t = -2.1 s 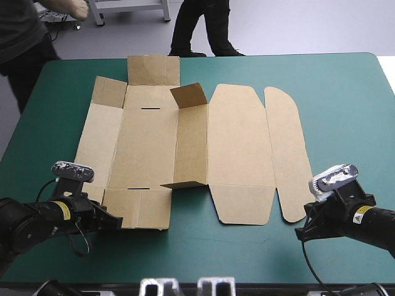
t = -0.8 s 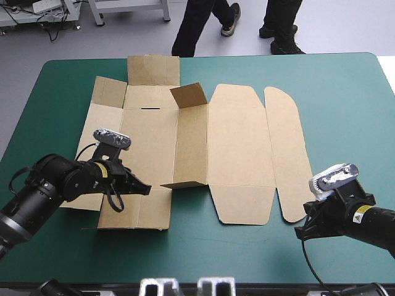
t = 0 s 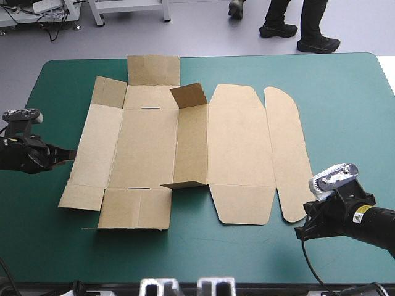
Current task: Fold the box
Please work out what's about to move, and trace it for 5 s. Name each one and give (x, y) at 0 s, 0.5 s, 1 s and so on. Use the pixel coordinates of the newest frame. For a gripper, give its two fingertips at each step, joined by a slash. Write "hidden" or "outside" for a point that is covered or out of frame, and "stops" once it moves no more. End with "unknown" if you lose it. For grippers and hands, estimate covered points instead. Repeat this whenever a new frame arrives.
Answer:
brown cardboard box: (188, 148) (188, 148) (188, 148) (189, 147) (192, 147) (206, 144) (219, 143) (216, 166) (212, 175) (207, 182) (200, 185)
left gripper: (62, 161)/(52, 163) (74, 164)/(67, 170) (88, 158)/(77, 168) (107, 157)/(96, 163) (109, 156)/(105, 158) (121, 130)/(118, 130) (135, 106)/(132, 104) (153, 104)/(151, 101) (162, 106)/(160, 103) (162, 109)/(160, 105) (159, 114)/(157, 110)
right gripper: (304, 206)/(311, 203) (304, 206)/(311, 203) (301, 207)/(307, 203) (299, 207)/(305, 204) (299, 207)/(306, 204) (300, 199)/(306, 196) (302, 189)/(308, 186) (316, 151)/(322, 147) (310, 107)/(315, 104) (299, 93)/(304, 91) (293, 83)/(298, 81)

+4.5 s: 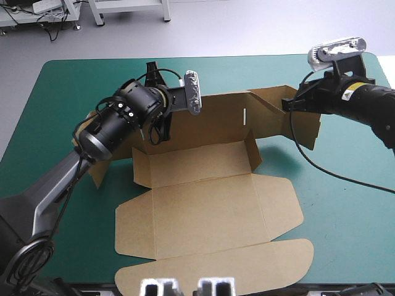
brown cardboard box: (207, 182) (200, 185) (194, 188) (193, 188) (188, 187) (186, 187) (186, 187) (186, 187) (194, 184) (199, 184) (198, 185)
left gripper: (162, 109)/(160, 105) (159, 114)/(157, 110) (157, 117)/(156, 114) (158, 116)/(157, 112) (159, 114)/(157, 111) (158, 114)/(157, 111) (157, 115)/(156, 112) (158, 115)/(157, 111) (167, 113)/(166, 109) (171, 116)/(169, 107) (173, 125)/(168, 106)
right gripper: (299, 93)/(304, 91) (293, 83)/(298, 81) (284, 77)/(289, 75) (266, 87)/(270, 85) (259, 112)/(263, 111) (244, 146)/(247, 144) (240, 150)/(242, 147) (229, 155)/(233, 154) (227, 144)/(236, 141) (234, 133)/(247, 129) (240, 130)/(249, 127)

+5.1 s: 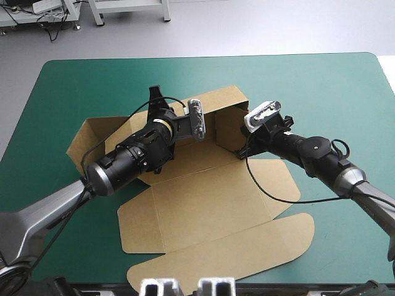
brown cardboard box: (198, 185) (200, 184) (203, 182) (208, 184) (217, 191) (226, 187) (225, 183) (227, 184) (231, 185) (235, 187) (243, 161)
left gripper: (173, 128)/(168, 106) (184, 143)/(180, 119) (168, 136)/(157, 116) (128, 121)/(113, 109) (93, 117)/(85, 113) (81, 115)/(76, 113) (82, 114)/(77, 112) (79, 115)/(75, 113) (75, 116)/(70, 114) (70, 117)/(66, 116) (61, 117)/(57, 116)
right gripper: (241, 129)/(249, 127) (241, 129)/(247, 127) (244, 126)/(249, 124) (252, 128)/(257, 127) (263, 136)/(267, 134) (262, 123)/(269, 122) (257, 107)/(273, 104) (256, 108)/(271, 104) (256, 113)/(266, 110) (256, 118)/(262, 116) (280, 91)/(285, 90)

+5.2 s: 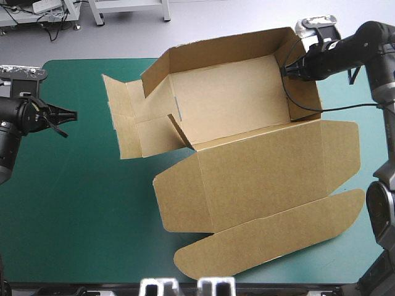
brown cardboard box: (246, 147) (239, 142) (251, 146) (239, 145) (228, 138) (220, 134) (210, 138) (210, 167) (209, 179) (206, 186) (204, 192)
left gripper: (58, 117)/(54, 117) (112, 118)/(110, 120) (154, 108)/(154, 111) (164, 99)/(164, 102) (163, 92)/(163, 96) (168, 85)/(165, 89) (159, 93)/(144, 95) (160, 112)/(150, 112) (161, 124)/(155, 124) (162, 133)/(157, 132) (164, 138)/(157, 137)
right gripper: (293, 77)/(297, 76) (294, 68)/(298, 67) (295, 72)/(299, 70) (273, 74)/(278, 72) (266, 72)/(270, 71) (261, 72)/(266, 71) (255, 79)/(259, 78) (256, 107)/(261, 106) (256, 120)/(261, 119) (254, 128)/(259, 128) (252, 134)/(259, 134)

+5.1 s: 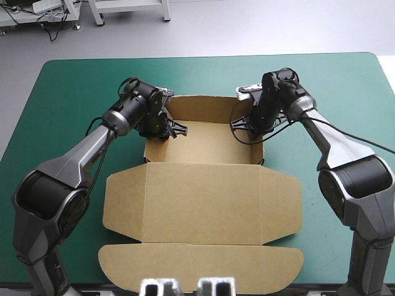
brown cardboard box: (203, 193) (191, 196) (191, 196) (191, 196) (199, 199) (218, 201) (273, 167) (331, 155) (336, 152) stops
left gripper: (164, 138)/(157, 138) (162, 140)/(139, 135) (164, 122)/(133, 116) (137, 113)/(113, 106) (97, 144)/(89, 140) (69, 192)/(77, 195) (69, 192)/(77, 194) (72, 188)/(79, 191) (72, 193)/(79, 195) (72, 192)/(80, 194) (73, 190)/(80, 193)
right gripper: (252, 135)/(259, 135) (241, 139)/(262, 138) (242, 128)/(268, 123) (243, 124)/(270, 117) (243, 133)/(262, 128) (250, 140)/(255, 138) (311, 104)/(315, 103) (393, 111)/(394, 111) (385, 112)/(394, 115) (347, 83)/(358, 83) (309, 53)/(321, 52)

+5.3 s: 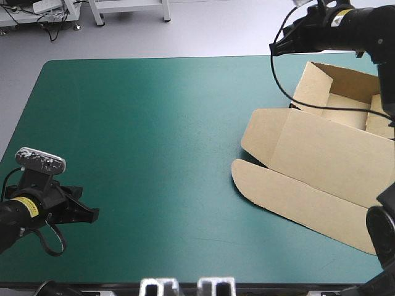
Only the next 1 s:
left gripper: (73, 189)/(81, 192) (81, 193)/(88, 195) (88, 195)/(95, 198)
right gripper: (287, 36)/(299, 33) (297, 119)/(306, 116) (305, 195)/(313, 192)

